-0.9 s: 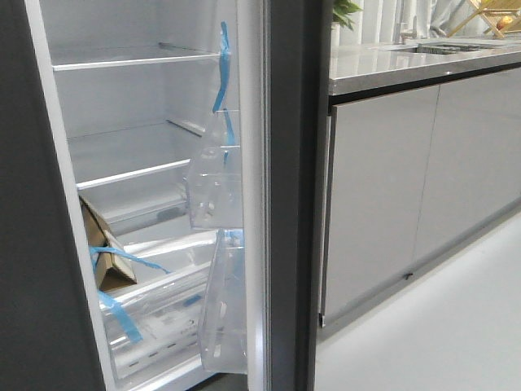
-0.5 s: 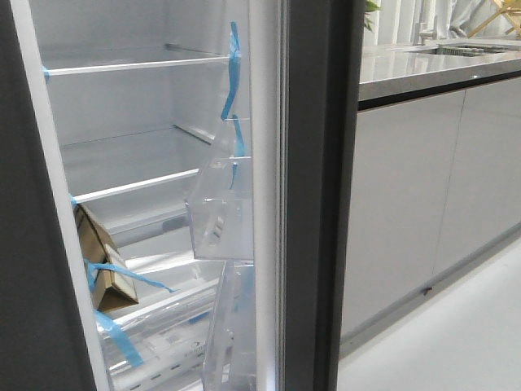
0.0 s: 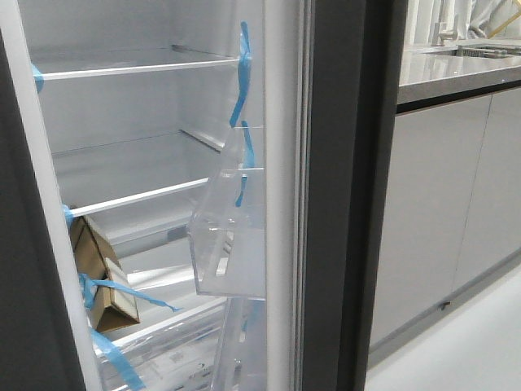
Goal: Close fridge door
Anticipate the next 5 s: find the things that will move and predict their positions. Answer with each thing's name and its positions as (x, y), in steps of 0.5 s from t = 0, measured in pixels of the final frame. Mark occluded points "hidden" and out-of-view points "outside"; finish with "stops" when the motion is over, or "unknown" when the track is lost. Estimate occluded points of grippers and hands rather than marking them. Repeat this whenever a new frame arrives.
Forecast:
dark gray fridge door: (316, 195) (330, 195) (330, 195) (330, 195) (330, 195) (330, 195) (291, 195) (238, 192) (193, 189) stops

